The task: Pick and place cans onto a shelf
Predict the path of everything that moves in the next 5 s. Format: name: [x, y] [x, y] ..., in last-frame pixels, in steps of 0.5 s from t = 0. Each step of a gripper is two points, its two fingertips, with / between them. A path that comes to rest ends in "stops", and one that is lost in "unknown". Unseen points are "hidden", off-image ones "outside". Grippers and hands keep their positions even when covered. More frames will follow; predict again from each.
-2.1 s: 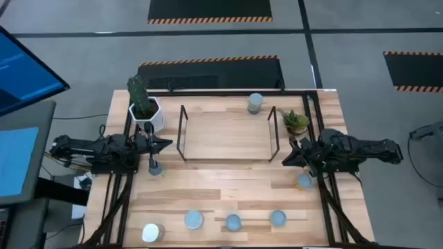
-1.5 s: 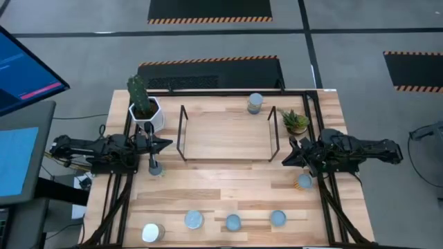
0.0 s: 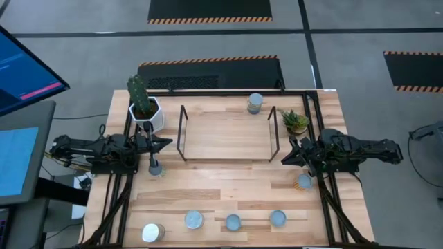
robot's left gripper: [173, 141]/[173, 141] [172, 143]/[172, 143] [171, 136]/[171, 136] [160, 119]/[160, 119] [161, 119]/[161, 119] [162, 120]/[162, 120] stops
robot's right gripper: [282, 164]/[281, 161] [281, 156]/[280, 154] [281, 126]/[281, 126] [321, 99]/[321, 97] [290, 69]/[293, 67] [266, 57]/[268, 55] [255, 82]/[257, 80] [254, 84]/[256, 82] [258, 87]/[260, 85] [256, 88]/[259, 85] [252, 92]/[259, 87]

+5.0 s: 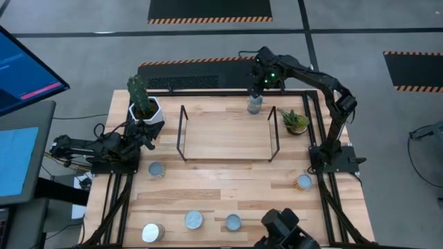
tall can with blue-green label: [255, 104] [254, 104] [253, 103] [242, 97] [221, 99] [212, 117] [211, 128] [216, 132] [217, 133] [216, 133] [213, 132]
robot's right gripper: [252, 93]/[258, 88] [256, 99]/[262, 94] [259, 99]/[259, 99] [247, 88]/[247, 88] [227, 93]/[227, 93] [214, 109]/[214, 109] [215, 121]/[215, 121] [218, 124]/[218, 123] [218, 123]/[221, 119] [232, 142]/[234, 138] [221, 137]/[222, 134]

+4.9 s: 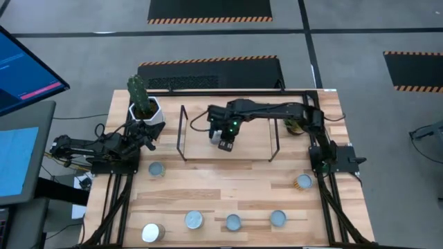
tall can with blue-green label: [216, 133] [206, 129] [201, 127] [199, 127] [195, 125] stops
robot's left gripper: [165, 123]/[165, 123] [165, 123]/[165, 123] [165, 123]/[165, 123] [165, 123]/[165, 123] [165, 123]/[165, 123] [165, 123]/[165, 123] [168, 130]/[168, 130] [177, 156]/[177, 156] [170, 198]/[170, 198] [158, 205]/[158, 208] [154, 210]/[155, 218]
robot's right gripper: [224, 140]/[226, 137] [212, 130]/[213, 127] [210, 130]/[212, 127] [206, 127]/[208, 124] [201, 125]/[203, 122] [211, 126]/[212, 123] [250, 122]/[252, 119] [271, 128]/[273, 124] [290, 146]/[291, 142] [288, 158]/[290, 154] [279, 161]/[281, 157]

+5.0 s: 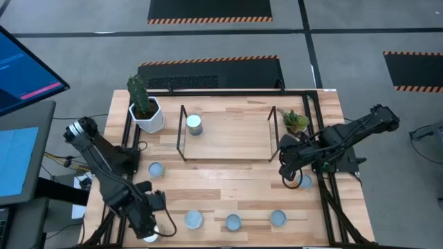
tall can with shiny silver lid: [154, 232] hidden hidden hidden [164, 216] [181, 185] [198, 153] [194, 146] stops
robot's left gripper: [154, 210]/[155, 218] [153, 219]/[152, 227] [152, 222]/[151, 229] [153, 224]/[153, 224] [158, 200]/[158, 200] [186, 160]/[186, 160] [192, 144]/[192, 144] [188, 137]/[188, 137] [189, 136]/[189, 136] [190, 133]/[191, 136] [203, 135]/[204, 137]

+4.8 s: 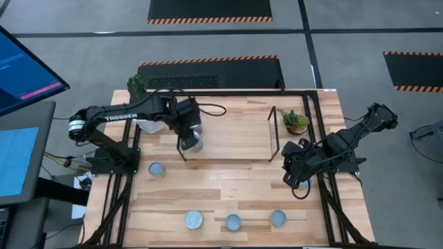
small can with pale green label: [157, 169] [157, 169] [157, 169] [157, 169] [157, 169] [157, 169] [157, 169] hidden hidden hidden [211, 161]
robot's left gripper: [193, 134]/[194, 136] [197, 132]/[198, 134] [198, 135]/[198, 138] [195, 137]/[196, 139] [198, 131]/[198, 133] [176, 145]/[177, 148] [157, 169]/[158, 171] [154, 172]/[157, 178] [155, 169]/[159, 177] [170, 181]/[170, 181] [212, 159]/[212, 159]

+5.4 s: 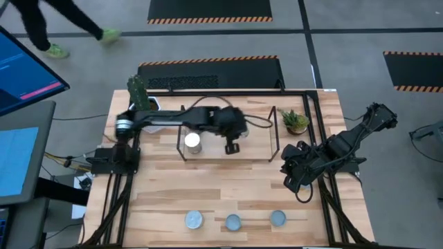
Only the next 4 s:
small can with pale green label: [242, 130] [250, 132] [249, 135] [247, 135] [246, 134] hidden hidden hidden hidden
robot's left gripper: [240, 134]/[240, 134] [249, 135]/[249, 135] [250, 134]/[250, 137] [238, 136]/[238, 140] [246, 133]/[246, 135] [251, 132]/[251, 134] [261, 144]/[261, 146] [262, 143]/[262, 146] [260, 138]/[260, 140]

